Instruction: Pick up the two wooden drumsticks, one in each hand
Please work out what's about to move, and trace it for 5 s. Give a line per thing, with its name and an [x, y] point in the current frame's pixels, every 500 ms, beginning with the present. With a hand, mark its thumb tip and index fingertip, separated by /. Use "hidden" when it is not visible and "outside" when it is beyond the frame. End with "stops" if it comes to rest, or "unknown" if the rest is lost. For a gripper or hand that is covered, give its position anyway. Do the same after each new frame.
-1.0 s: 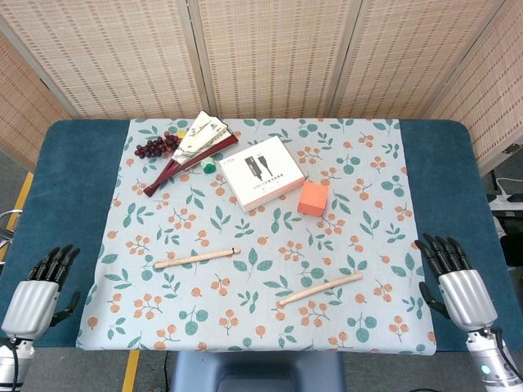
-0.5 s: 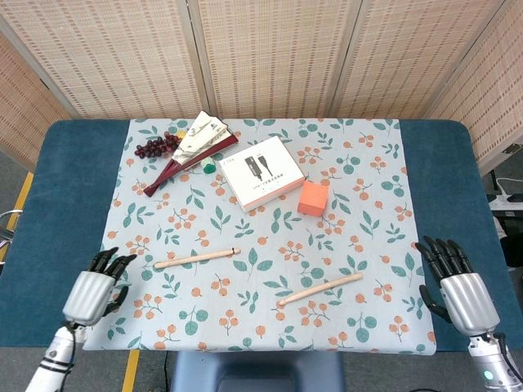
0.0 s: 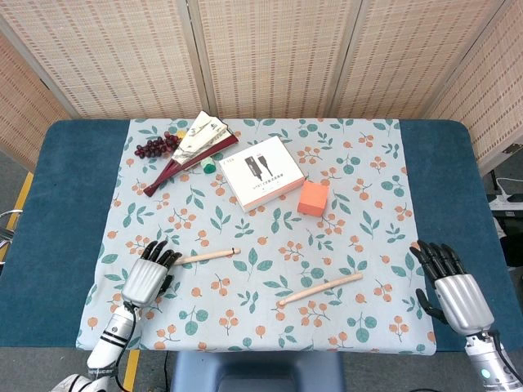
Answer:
wooden drumstick with dark neck band: [198, 258] [197, 258] [197, 259] [195, 258] [172, 250] [165, 250] [164, 249] [163, 249] [162, 247] [169, 243] [201, 241]
plain wooden drumstick: [320, 289] [320, 289] [320, 289] [320, 289] [320, 289] [320, 288] [322, 289] [323, 290] [321, 288] [309, 273] [272, 259]
left robot hand: [171, 276]/[181, 254] [172, 273]/[177, 255] [173, 272]/[177, 254] [169, 269]/[174, 252] [145, 262]/[149, 250] [139, 262]/[143, 249] [139, 261]/[144, 248] [137, 261]/[142, 248] [136, 260]/[140, 247] [147, 257]/[151, 245] [175, 258]/[180, 245]
right robot hand: [418, 289]/[410, 247] [418, 291]/[409, 248] [418, 291]/[409, 248] [413, 292]/[404, 251] [364, 304]/[342, 269] [346, 294]/[328, 273] [342, 291]/[331, 276] [342, 291]/[333, 276] [342, 288]/[333, 274] [332, 279]/[326, 264] [295, 264]/[290, 250]

